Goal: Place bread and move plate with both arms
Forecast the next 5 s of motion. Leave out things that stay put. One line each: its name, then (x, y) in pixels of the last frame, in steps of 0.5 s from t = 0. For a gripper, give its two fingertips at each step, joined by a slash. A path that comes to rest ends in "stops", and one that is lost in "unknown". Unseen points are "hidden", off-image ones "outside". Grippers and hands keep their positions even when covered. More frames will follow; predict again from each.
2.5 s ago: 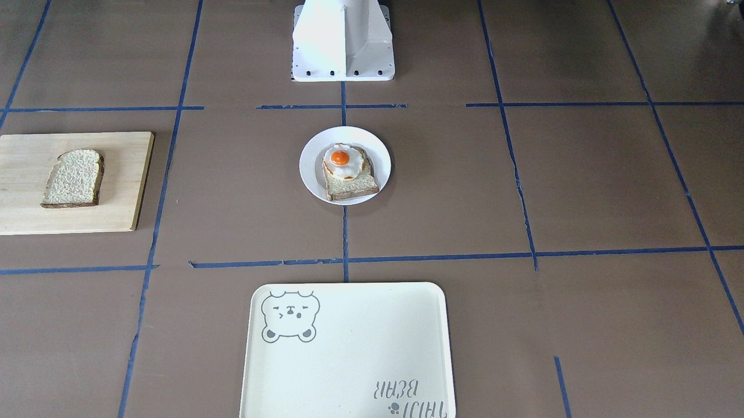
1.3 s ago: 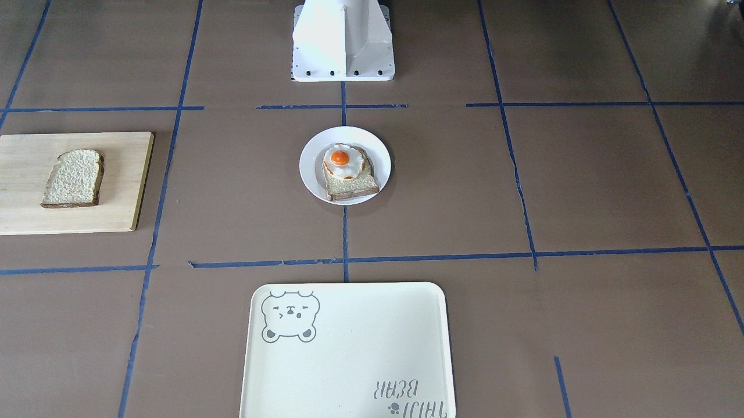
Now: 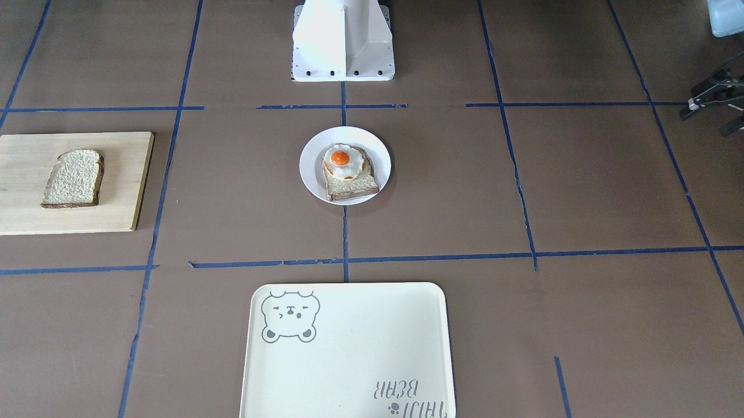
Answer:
plain bread slice: (73, 178) (73, 178) (73, 178) (73, 178) (73, 178) (73, 178) (74, 178) (75, 178) (86, 176) (140, 169) (215, 161)
robot's left gripper: (718, 132)/(681, 117) (602, 140)/(570, 126) (547, 143)/(514, 133) (539, 143)/(506, 131) (538, 139)/(504, 126) (538, 136)/(504, 121) (541, 136)/(506, 122) (541, 135)/(506, 121) stops
robot's right gripper: outside outside outside (0, 154)/outside (37, 170)/outside (53, 176)/(23, 177) (65, 176)/(40, 178) (61, 180)/(55, 180) (64, 177)/(62, 177) (97, 166)/(96, 166) (150, 167)/(150, 168)

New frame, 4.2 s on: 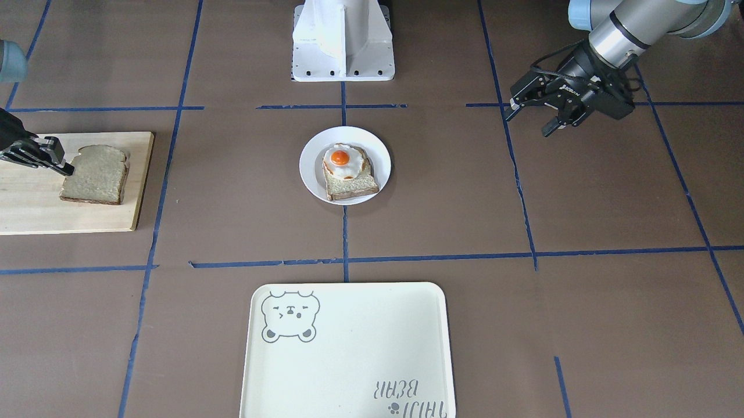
plain bread slice: (95, 174) (171, 166) (247, 157) (316, 150) (330, 153) (344, 156) stops
robot's left gripper: (542, 133)/(508, 118) (543, 131)/(508, 116) (542, 130)/(508, 115) (542, 129)/(508, 114) (542, 126)/(507, 110) (542, 125)/(508, 109) (542, 125)/(508, 109) (542, 125)/(508, 109) (543, 124)/(508, 109) (538, 125)/(503, 110) (473, 129)/(441, 122)
robot's right gripper: (75, 170)/(73, 171) (118, 167)/(118, 167) (196, 163)/(195, 164) (300, 146)/(299, 147) (327, 148)/(326, 149) (325, 156)/(325, 156) (324, 163)/(323, 163) (325, 163)/(324, 164) (324, 165)/(322, 165) (330, 160)/(311, 171) (293, 159)/(262, 176)

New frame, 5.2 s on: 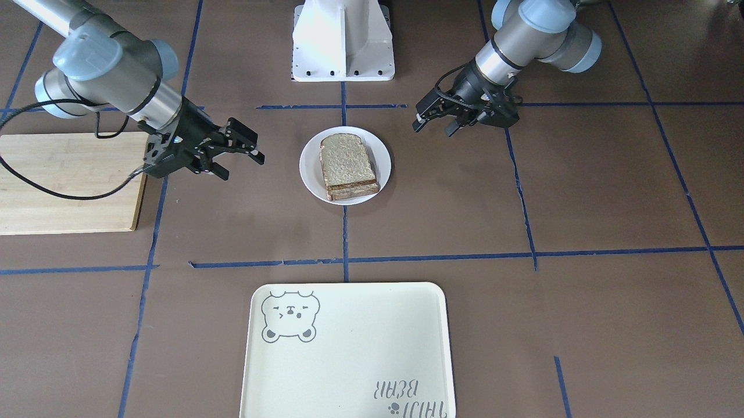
plain bread slice: (348, 160) (348, 160) (348, 160) (348, 160) (348, 160) (348, 160) (348, 160) (348, 160) (346, 164) (343, 169) (343, 238)
round white plate: (345, 166) (345, 166) (345, 166) (345, 166) (345, 166) (345, 166) (345, 166) (345, 166) (343, 169) (341, 173) (342, 243)
bread slice with egg topping: (350, 173) (350, 173) (350, 173) (350, 173) (350, 173) (350, 173) (350, 173) (350, 173) (348, 176) (346, 181) (348, 254)
robot's left gripper: (444, 133)/(415, 128) (412, 135)/(392, 131) (400, 137)/(386, 133) (400, 143)/(388, 139) (391, 145)/(380, 140) (385, 146)/(377, 142) (382, 149)/(375, 146) (374, 153)/(369, 151) (371, 155)/(370, 154) (368, 160)/(367, 159) (359, 190)/(359, 190)
robot's right gripper: (259, 161)/(227, 175) (199, 154)/(165, 162) (181, 146)/(146, 153) (178, 144)/(143, 151) (176, 144)/(142, 151) (173, 144)/(139, 150) (171, 144)/(137, 150) (170, 144)/(135, 150) (169, 144)/(135, 150) (168, 143)/(133, 149) (156, 134)/(122, 140)

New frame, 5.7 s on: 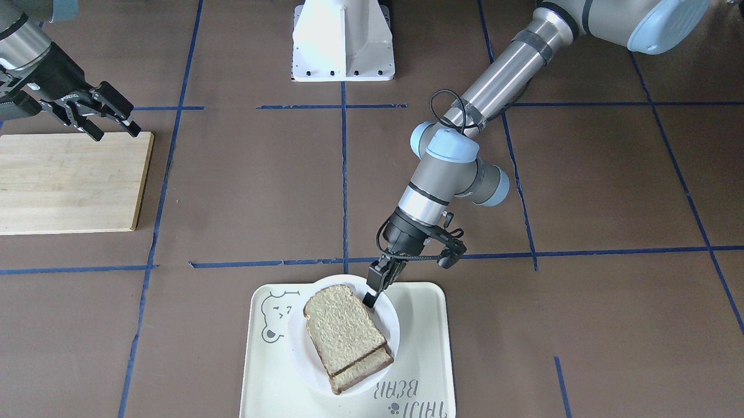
plain bread slice: (343, 329) (352, 346) (355, 351) (353, 344) (352, 338) stops
round white plate: (344, 336) (353, 352) (356, 356) (354, 350) (352, 344) stops
bread slice with egg topping: (350, 349) (360, 365) (363, 369) (360, 363) (358, 357) stops
robot's left gripper: (368, 300)/(367, 300) (382, 323)/(382, 324) (377, 323)/(376, 324) (368, 318)/(367, 319) (373, 312)/(370, 314) (384, 303)/(378, 308) (408, 291)/(400, 297) (463, 259)/(450, 263) (600, 236)/(578, 234) outside/(730, 213) outside
robot's right gripper: (139, 134)/(105, 137) (135, 133)/(101, 137) (132, 133)/(98, 136) (131, 133)/(97, 136) (132, 134)/(98, 137) (132, 134)/(98, 137) (131, 134)/(97, 137) (112, 137)/(77, 139) (48, 148)/(9, 152) outside outside

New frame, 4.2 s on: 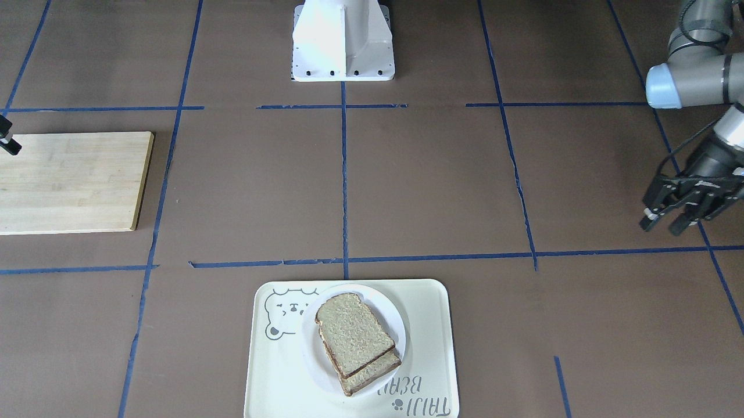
robot's left gripper: (670, 232)/(643, 227) outside outside outside outside outside outside outside outside outside outside
robot's right gripper: (18, 151)/outside outside outside outside outside outside outside stops

